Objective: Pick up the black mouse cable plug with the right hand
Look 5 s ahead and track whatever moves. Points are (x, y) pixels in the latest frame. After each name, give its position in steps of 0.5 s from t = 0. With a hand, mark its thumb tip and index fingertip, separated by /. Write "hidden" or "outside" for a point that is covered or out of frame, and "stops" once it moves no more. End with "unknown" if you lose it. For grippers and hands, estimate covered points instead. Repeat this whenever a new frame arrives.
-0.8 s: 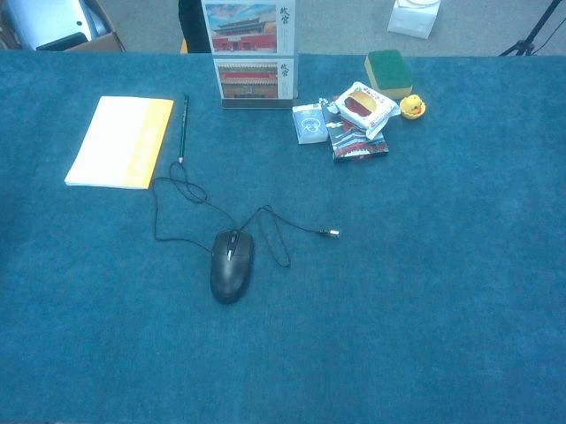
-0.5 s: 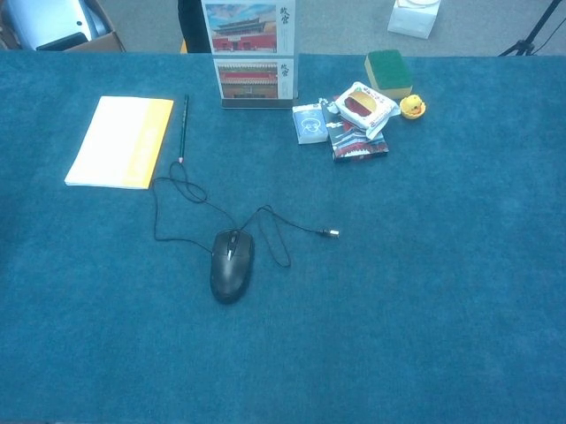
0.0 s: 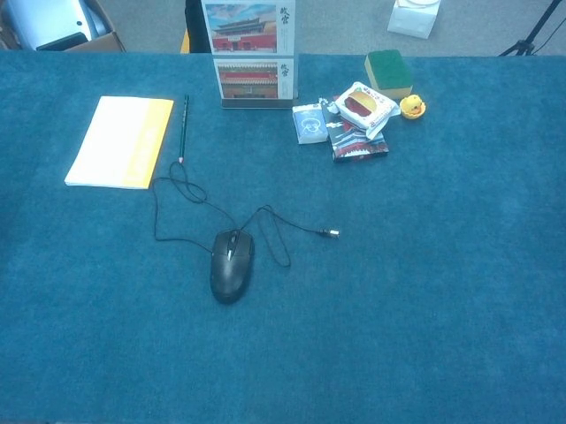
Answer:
right robot hand: outside (475, 193)/(484, 165) (417, 184)/(423, 157) (394, 196)/(398, 170) (370, 224)/(364, 195) (353, 239)/(339, 207) (340, 243)/(324, 212) (331, 245)/(316, 218) (327, 244)/(316, 225) (328, 243)/(320, 229) (333, 245)/(325, 232)

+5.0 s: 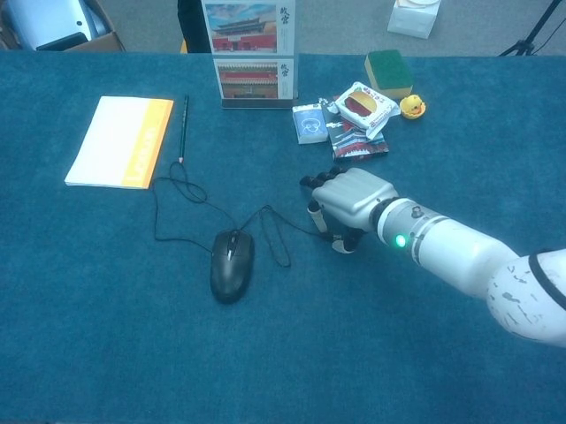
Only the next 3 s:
black mouse cable plug: (331, 236) (332, 237) (335, 208) (320, 160) (316, 104) (307, 86) (293, 110)
right robot hand: (333, 245)/(325, 232) (333, 242)/(328, 235) (335, 212)/(334, 205) (321, 166)/(320, 156) (317, 111)/(318, 99) (307, 93)/(308, 80) (292, 117)/(293, 104)

